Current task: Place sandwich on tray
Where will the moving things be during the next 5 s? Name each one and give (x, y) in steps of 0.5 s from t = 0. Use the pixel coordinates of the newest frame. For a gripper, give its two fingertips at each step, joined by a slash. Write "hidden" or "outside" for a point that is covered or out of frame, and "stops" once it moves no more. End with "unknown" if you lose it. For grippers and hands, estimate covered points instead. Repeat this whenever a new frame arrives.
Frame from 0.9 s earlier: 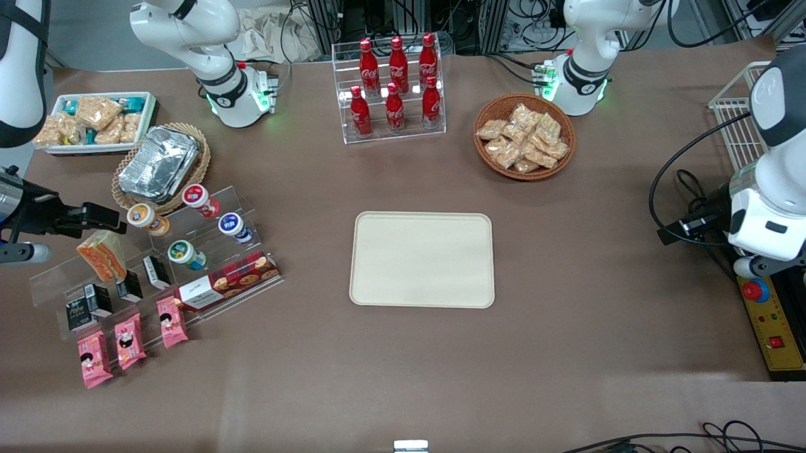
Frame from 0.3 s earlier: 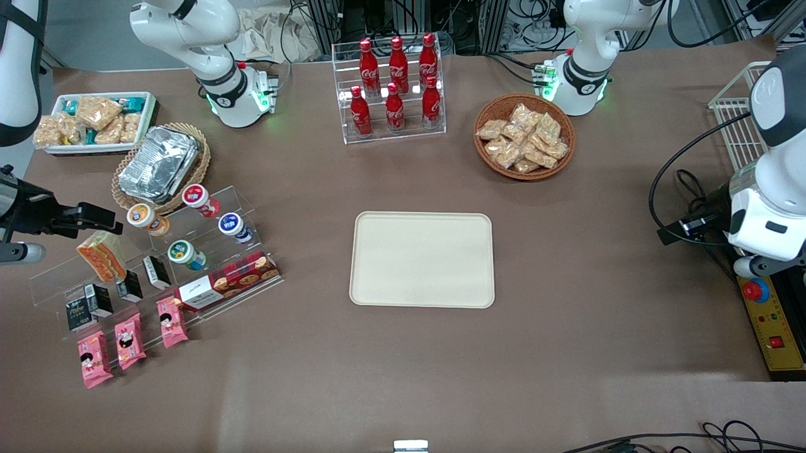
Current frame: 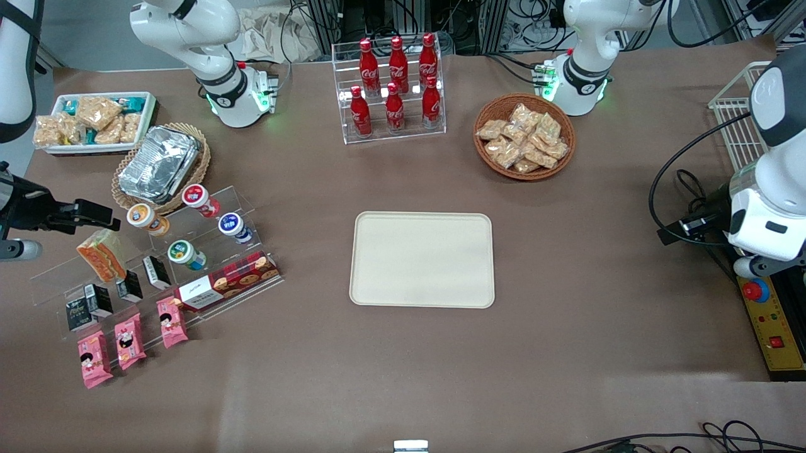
wrapped triangular sandwich: (103, 254) (103, 254) (103, 254) (103, 254) (103, 254) (103, 254) (103, 254) (102, 254) (93, 254) (86, 257) (174, 256)
gripper: (77, 230)/(117, 226) (48, 225)/(92, 217) (26, 235)/(73, 221) (42, 246)/(86, 231) (60, 254)/(101, 238) (68, 257)/(108, 242) (73, 262)/(111, 245) (84, 260)/(110, 248) (84, 256)/(99, 249) (72, 258)/(88, 250) (166, 253)/(179, 240)

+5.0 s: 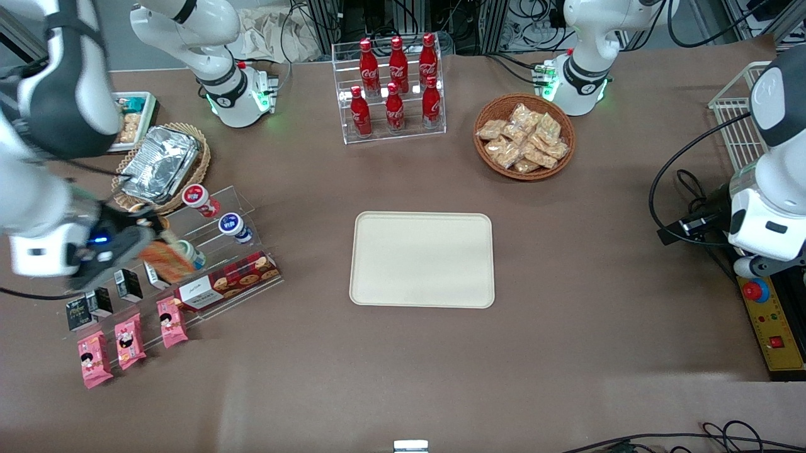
wrapped triangular sandwich: (164, 257) (271, 254) (329, 255) (387, 255) (390, 271) (396, 276) (403, 274) stops
gripper: (153, 255)/(167, 242) (261, 251)/(271, 237) (358, 242)/(364, 227) (384, 254)/(390, 241) (390, 275)/(394, 263) (394, 282)/(398, 269) (406, 279)/(410, 263) (399, 291)/(407, 263) (352, 285)/(370, 251) (282, 283)/(310, 250) (190, 259)/(229, 233)

